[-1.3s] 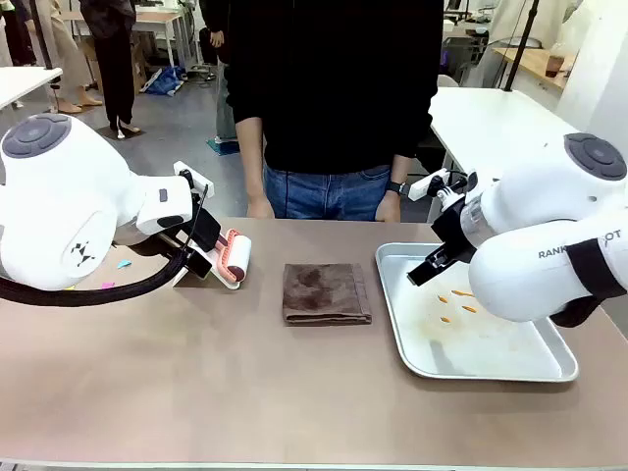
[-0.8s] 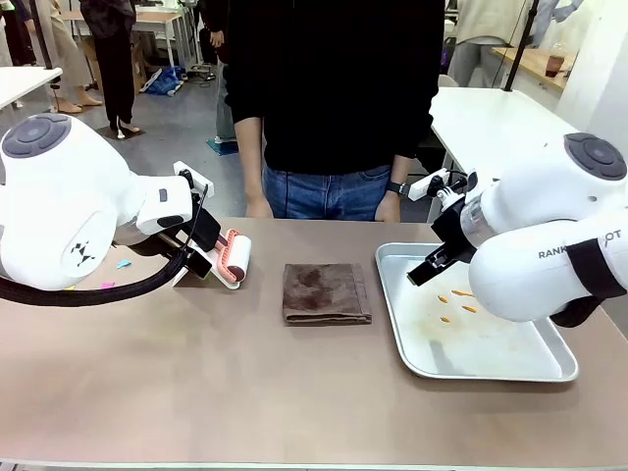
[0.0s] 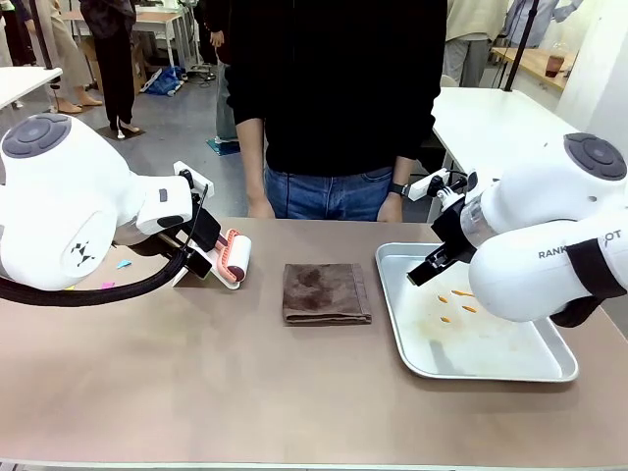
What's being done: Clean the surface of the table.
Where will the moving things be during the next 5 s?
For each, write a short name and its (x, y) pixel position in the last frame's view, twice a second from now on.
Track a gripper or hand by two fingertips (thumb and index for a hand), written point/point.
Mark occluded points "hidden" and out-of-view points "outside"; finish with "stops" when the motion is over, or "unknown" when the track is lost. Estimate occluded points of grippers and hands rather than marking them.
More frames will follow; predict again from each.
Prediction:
robot's left gripper: (204, 276)/(170, 254) (204, 276)/(170, 254) (196, 259)/(161, 237) (156, 209)/(119, 197) (15, 208)/(7, 224) outside (1, 225)/(11, 259) outside/(4, 259) outside/(7, 259) (47, 196)/(51, 230) (139, 173)/(120, 201)
robot's right gripper: (442, 256)/(411, 278) (443, 256)/(411, 278) (455, 249)/(422, 266) (521, 235)/(490, 233) (613, 246)/(612, 212) outside outside outside outside (600, 245)/(597, 209) (475, 224)/(450, 209)

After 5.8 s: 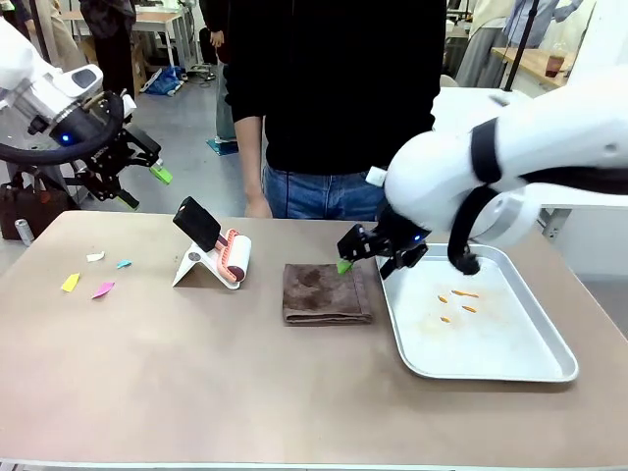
lint roller with black handle: (214, 240) (214, 240) (214, 240) (214, 240) (214, 240) (214, 240) (214, 240) (214, 240) (215, 240) (214, 239) (213, 223)
robot's left gripper: (170, 185)/(140, 208) (172, 187)/(141, 210) (188, 190)/(156, 212) (204, 207)/(170, 228) (207, 208)/(174, 229) (211, 210)/(178, 231) (214, 211)/(181, 231) (208, 222)/(199, 228) (208, 223)/(200, 228) (208, 223)/(200, 227) (208, 206)/(200, 211)
robot's right gripper: (378, 279)/(338, 271) (369, 282)/(329, 272) (381, 277)/(339, 268) (372, 278)/(330, 271) (367, 281)/(324, 277) (368, 287)/(325, 284) (366, 290)/(323, 287) (352, 294)/(339, 293) (344, 291)/(340, 291) (343, 292)/(340, 291) (346, 284)/(343, 284)

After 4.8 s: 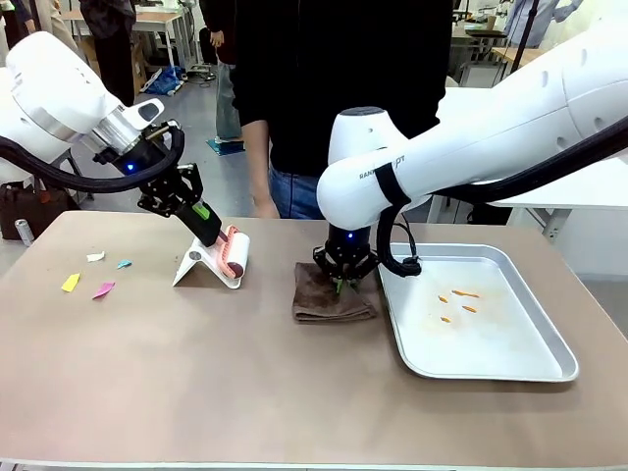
lint roller with black handle: (213, 236) (212, 203) (172, 196) (102, 201) (44, 218) (21, 216) (11, 217) stops
brown cloth: (333, 292) (345, 290) (349, 278) (404, 285) (489, 260) (535, 270) (553, 274) stops
hand on the right: outside outside (383, 226)/(391, 237) (384, 225)/(393, 237) (389, 224)/(397, 235) (382, 224)/(391, 235) (377, 224)/(386, 235) (379, 218)/(391, 231) (393, 204)/(413, 221) (405, 199)/(433, 221) (406, 205)/(436, 231)
robot's left gripper: (208, 218)/(200, 223) (200, 186)/(193, 191) (150, 176)/(146, 185) (77, 184)/(78, 196) outside outside outside stops
robot's right gripper: (344, 290)/(341, 290) (351, 271)/(348, 269) (359, 261)/(357, 258) (416, 262)/(416, 258) (512, 247)/(513, 243) (568, 260)/(569, 256) stops

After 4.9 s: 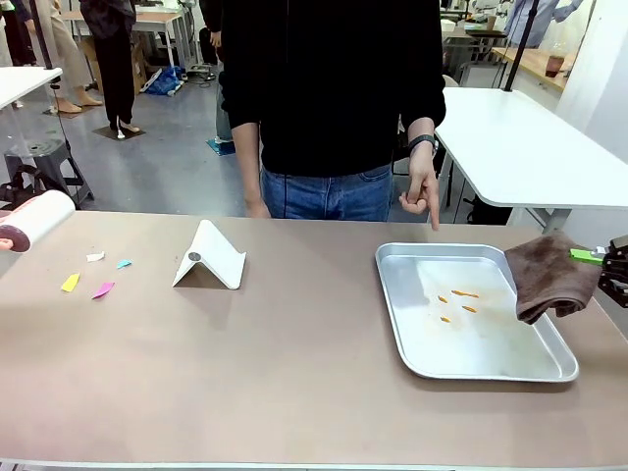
brown cloth: (552, 275) (552, 275) (545, 275) (540, 278) (541, 287) (521, 292) (500, 297) (476, 301) (454, 302) (435, 302) (431, 304)
hand on the left: (270, 228)/(260, 239) (270, 228)/(260, 239) (271, 228)/(261, 240) (272, 229)/(262, 241) (273, 230)/(263, 241) (272, 230)/(263, 241) (269, 230)/(260, 241) (262, 230)/(253, 241) (255, 234)/(246, 245) (252, 234)/(243, 245) (259, 230)/(250, 242)
hand on the right: (406, 205)/(436, 231) (407, 205)/(436, 231) (407, 205)/(436, 230) (407, 204)/(436, 229) (408, 204)/(438, 230) (406, 205)/(434, 230) (399, 203)/(426, 226) (390, 216)/(407, 227) (384, 228)/(395, 235) (384, 228)/(394, 238) (377, 225)/(387, 236)
robot's right gripper: (568, 260)/(570, 257) (568, 261)/(569, 257) (547, 266)/(547, 263) (545, 262)/(542, 261) (548, 270)/(544, 269) (526, 273)/(522, 272) (503, 275)/(499, 275) (464, 285)/(460, 284) (438, 291)/(434, 291) (415, 292)/(412, 292) (421, 297)/(418, 297)

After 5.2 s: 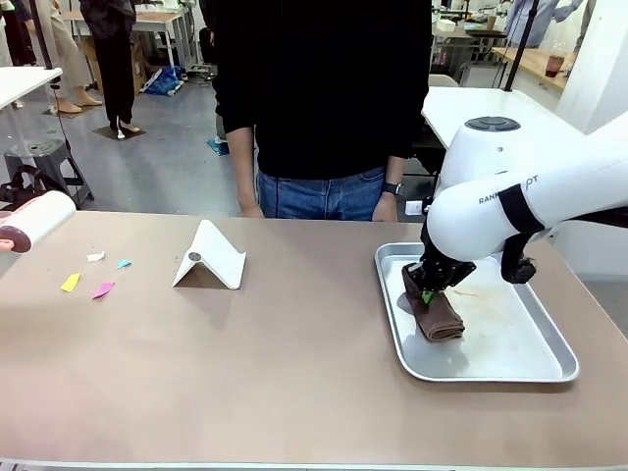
brown cloth: (433, 305) (441, 306) (450, 299) (458, 280) (518, 265) (558, 264) (576, 272) (566, 273) (523, 275) (489, 287) (468, 293)
hand on the left: (264, 230)/(255, 241) (282, 229)/(273, 241) (295, 227)/(286, 239) (281, 226)/(271, 238) (266, 223)/(256, 235) (265, 222)/(255, 234) (272, 223)/(262, 235) (276, 224)/(267, 236) stops
hand on the right: (373, 224)/(383, 235) (392, 225)/(401, 237) (405, 226)/(412, 238) (392, 223)/(400, 235) (388, 221)/(396, 232) stops
robot's right gripper: (431, 300)/(427, 300) (443, 300)/(439, 301) (455, 297)/(452, 296) (461, 266)/(459, 265) (532, 247)/(532, 244) (596, 259)/(598, 256) (605, 270)/(607, 267) (579, 263)/(579, 260) (526, 262)/(524, 260) (491, 275)/(488, 274) (458, 288)/(455, 287)

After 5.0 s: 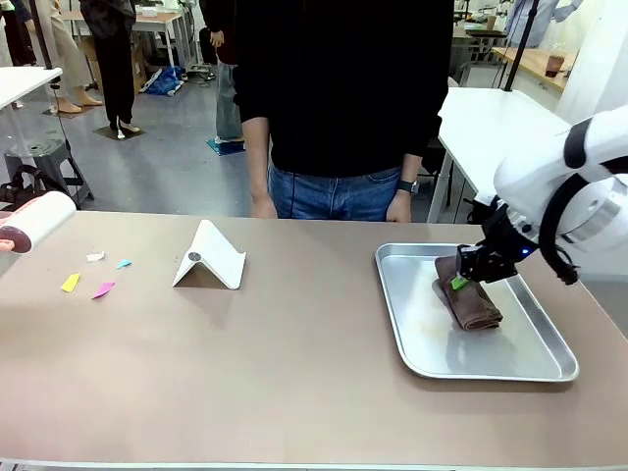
brown cloth: (468, 293) (452, 295) (464, 295) (477, 294) (489, 286) (501, 268) (519, 255) (562, 260) (587, 244) (584, 236) (586, 237)
robot's right gripper: (458, 288)/(455, 287) (433, 293)/(430, 292) (428, 289)/(425, 289) (449, 291)/(446, 290) (481, 292)/(478, 292) (494, 284)/(490, 283) (528, 244)/(527, 241) (572, 255)/(573, 252) (612, 226)/(613, 222) (594, 218)/(595, 213) (603, 217)/(604, 212)

